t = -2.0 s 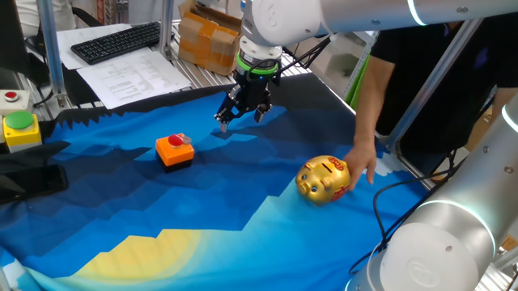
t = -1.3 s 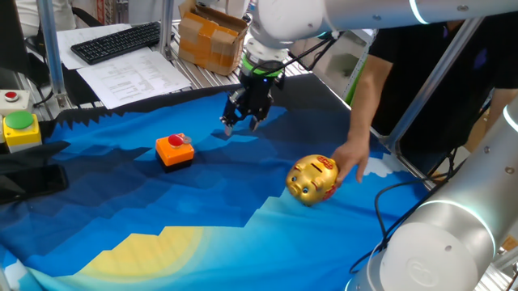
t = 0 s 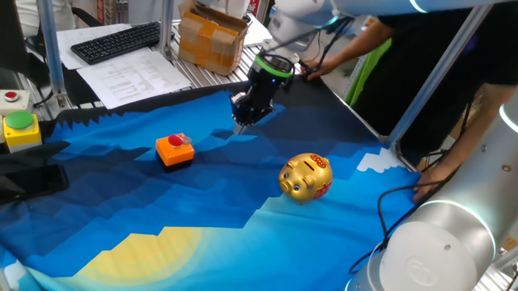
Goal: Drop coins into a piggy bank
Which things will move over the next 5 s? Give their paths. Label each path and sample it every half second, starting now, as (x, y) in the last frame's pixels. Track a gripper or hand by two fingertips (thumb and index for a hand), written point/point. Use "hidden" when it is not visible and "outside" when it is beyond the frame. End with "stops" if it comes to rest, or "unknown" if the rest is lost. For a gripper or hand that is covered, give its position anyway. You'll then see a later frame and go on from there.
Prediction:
human hand on the left: (308, 78)/(302, 75) (312, 81)/(306, 78) (316, 83)/(311, 80) (315, 83)/(309, 80) (338, 89)/(332, 88) (396, 108)/(389, 115) (345, 97)/(339, 98) (334, 96)/(326, 94) stops
human hand on the right: (415, 188)/(414, 200) (395, 153)/(396, 164) (374, 117)/(378, 127) (360, 124)/(367, 133) (371, 118)/(378, 129) (404, 129)/(410, 140) (413, 170)/(419, 180) (414, 182)/(421, 189) stops
gripper: (236, 133)/(236, 133) (228, 129)/(228, 129) (223, 131)/(223, 131) (216, 128)/(216, 128) (208, 134)/(210, 135) (198, 132)/(204, 135) (195, 133)/(200, 136) (196, 132)/(202, 135) (199, 126)/(205, 129) stops

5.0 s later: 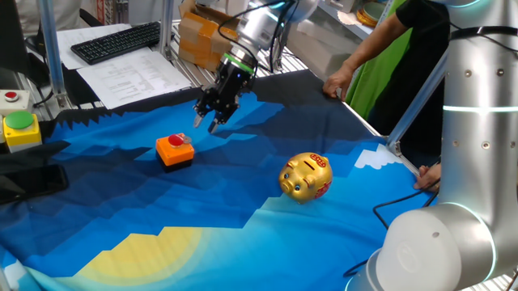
small silver coin: (186, 139) (186, 139) (186, 139) (186, 139) (186, 139) (186, 139) (186, 139) (187, 134) (187, 132) (194, 125) (205, 124)
human hand on the right: (414, 186)/(422, 191) (414, 186)/(422, 191) (414, 186)/(422, 191) (414, 186)/(422, 191) (414, 186)/(422, 191) (414, 186)/(422, 191) (414, 186)/(422, 191) (414, 186)/(422, 191) (414, 186)/(422, 191) (398, 164)/(402, 181) (374, 152)/(374, 178)
gripper: (196, 127)/(207, 131) (193, 132)/(203, 137) (190, 135)/(200, 141) (187, 138)/(194, 142) (186, 139)/(191, 142) (184, 140)/(190, 143) (184, 140)/(189, 143) (187, 138)/(188, 138) (188, 132)/(188, 132) (193, 125)/(193, 125) (203, 119)/(204, 119)

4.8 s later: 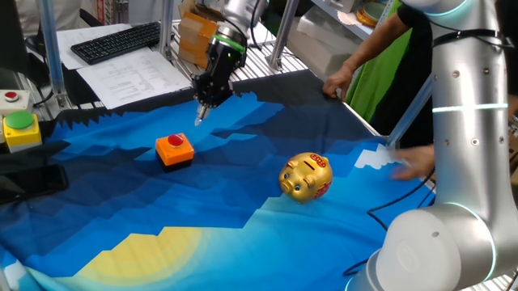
small silver coin: (197, 122) (215, 127) (233, 132) (237, 134) (238, 133) (240, 129) (244, 124) (246, 122) (247, 123) (248, 125) (254, 127)
golden piggy bank: (306, 177) (296, 172) (287, 167) (269, 159) (253, 151) stops
human hand on the left: (335, 97)/(327, 95) (335, 97)/(327, 95) (335, 97)/(327, 95) (335, 97)/(327, 95) (334, 97)/(326, 95) (334, 97)/(326, 95) (329, 94)/(321, 89) (326, 92)/(317, 86) stops
human hand on the right: (390, 154)/(392, 176) (350, 151)/(348, 182) (311, 148)/(304, 187) (287, 140)/(281, 180) (291, 135)/(287, 163) (361, 149)/(355, 160) (398, 170)/(400, 178) (396, 178)/(403, 184) stops
gripper: (201, 119)/(201, 119) (216, 121)/(217, 121) (237, 130)/(237, 130) (237, 129)/(238, 129) (238, 128)/(238, 127) (241, 124)/(242, 124) (244, 119)/(245, 119) (245, 120)/(245, 119) (244, 118)/(244, 118) (247, 121)/(247, 121) (255, 124)/(256, 124)

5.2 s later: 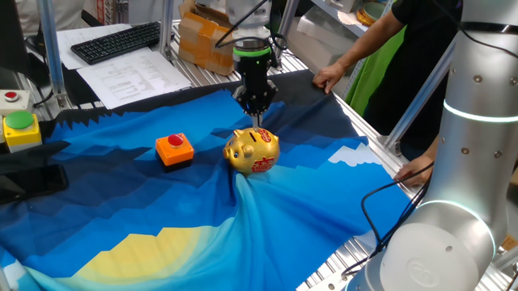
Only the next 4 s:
human hand on the right: (393, 178)/(402, 184) (393, 178)/(402, 184) (393, 178)/(402, 184) (393, 178)/(402, 184) (393, 178)/(402, 184) (394, 178)/(402, 184) (394, 178)/(402, 184) (396, 180)/(403, 187) (406, 192)/(406, 205)
gripper: (256, 126)/(256, 126) (254, 129)/(254, 129) (253, 131)/(253, 131) (253, 131)/(253, 131) (253, 131)/(253, 131) (252, 132)/(252, 132) (250, 133)/(254, 132) (245, 135)/(257, 132) (242, 131)/(242, 131)

